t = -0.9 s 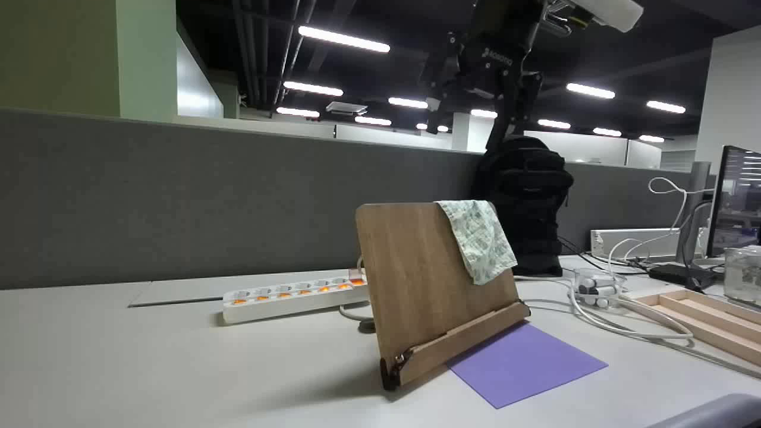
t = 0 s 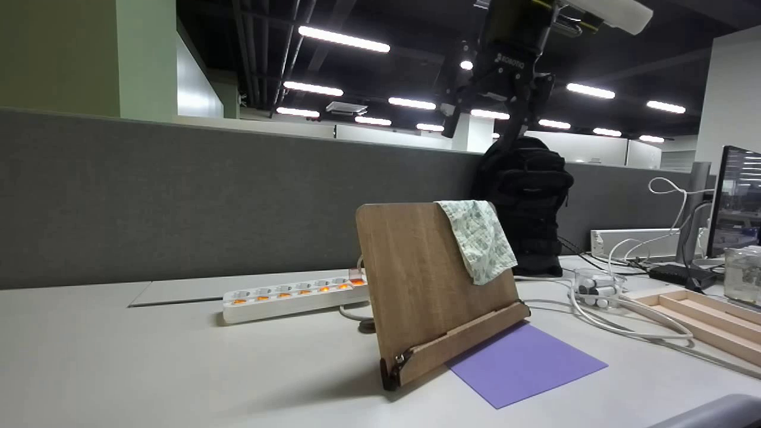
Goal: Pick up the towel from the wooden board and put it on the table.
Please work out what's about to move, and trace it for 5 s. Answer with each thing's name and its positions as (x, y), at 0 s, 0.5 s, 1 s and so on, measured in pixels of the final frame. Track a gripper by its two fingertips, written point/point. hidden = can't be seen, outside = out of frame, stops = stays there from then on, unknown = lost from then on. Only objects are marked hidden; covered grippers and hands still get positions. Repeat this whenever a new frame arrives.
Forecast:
black robot gripper: (448, 136)/(507, 149) (502, 136)/(554, 142) (487, 140)/(529, 156) (495, 145)/(542, 158) (496, 152)/(543, 164) (488, 163)/(526, 177) (487, 183)/(519, 193) (489, 198)/(518, 204) (482, 208)/(505, 211) (474, 216)/(489, 217) (471, 214)/(477, 215)

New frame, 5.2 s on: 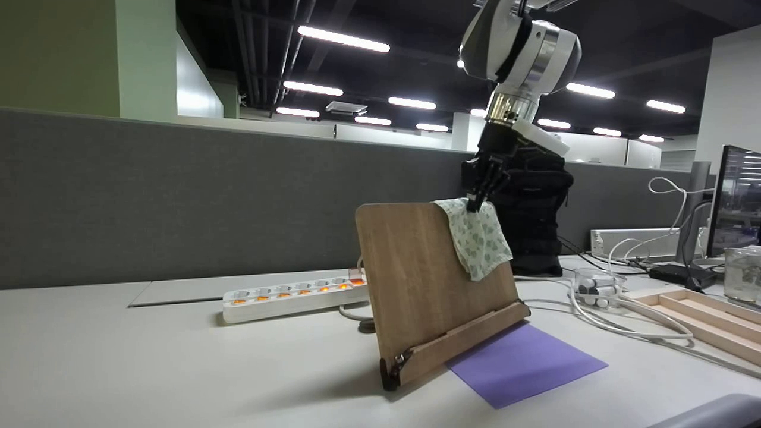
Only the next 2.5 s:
green floral towel: (476, 235) (485, 239) (533, 254) (539, 275) (590, 295) (578, 311)
black robot gripper: (470, 212)/(476, 212) (496, 212)/(502, 213) (541, 213)/(548, 215) (557, 224)/(564, 226) (595, 246)/(602, 248) (586, 263)/(593, 265)

